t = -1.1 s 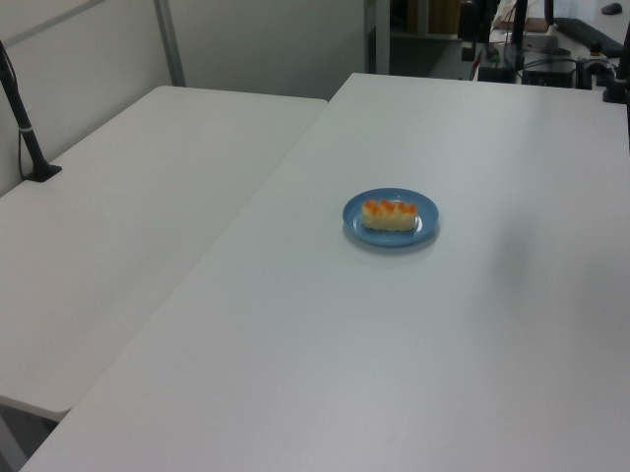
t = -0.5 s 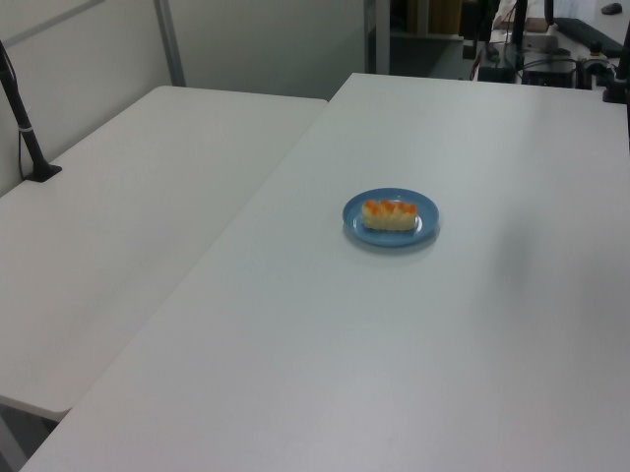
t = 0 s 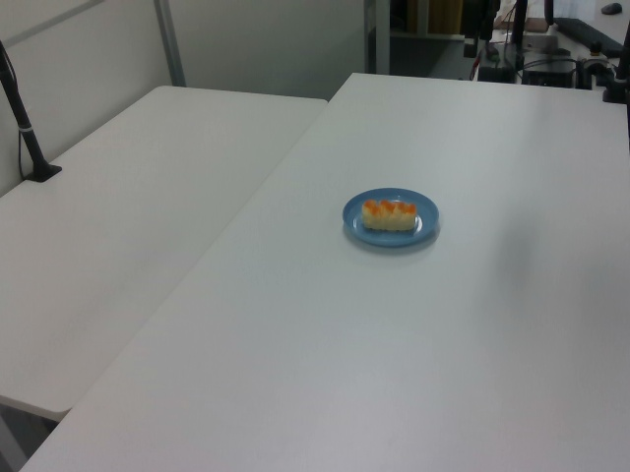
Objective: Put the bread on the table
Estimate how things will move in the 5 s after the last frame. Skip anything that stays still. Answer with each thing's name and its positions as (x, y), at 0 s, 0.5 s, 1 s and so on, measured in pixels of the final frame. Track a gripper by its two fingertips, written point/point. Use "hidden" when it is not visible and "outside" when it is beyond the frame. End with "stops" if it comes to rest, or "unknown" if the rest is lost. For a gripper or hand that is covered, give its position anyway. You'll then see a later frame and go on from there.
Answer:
bread: (389, 215) (389, 215) (389, 215) (389, 215) (389, 215) (389, 215) (389, 216) (388, 212) (388, 197) (413, 151) (419, 152)
gripper: (485, 40)/(471, 57) (484, 43)/(470, 60) (450, 80)/(435, 99) (431, 116)/(416, 136) (416, 152)/(404, 174) (404, 174)/(393, 198) (397, 195)/(386, 219) (395, 213)/(389, 228) (391, 197)/(388, 204) (417, 153)/(414, 159) (424, 154)/(421, 161)

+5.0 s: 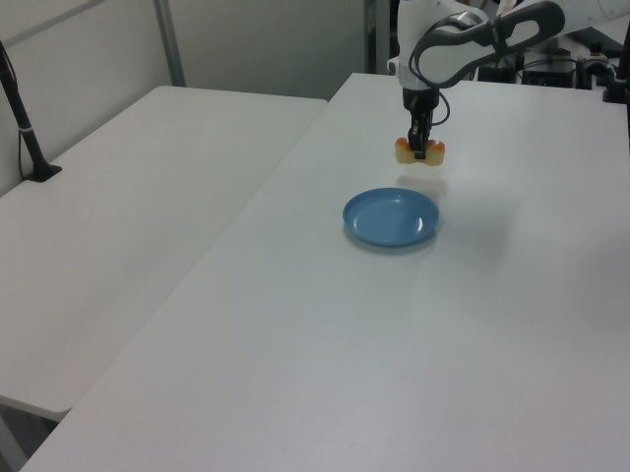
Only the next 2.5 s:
bread: (419, 151) (415, 163) stops
gripper: (423, 153)/(421, 160) (418, 164)/(415, 171) (419, 150)/(409, 172) (412, 113)/(399, 134) (436, 86)/(422, 107) (464, 63)/(448, 83)

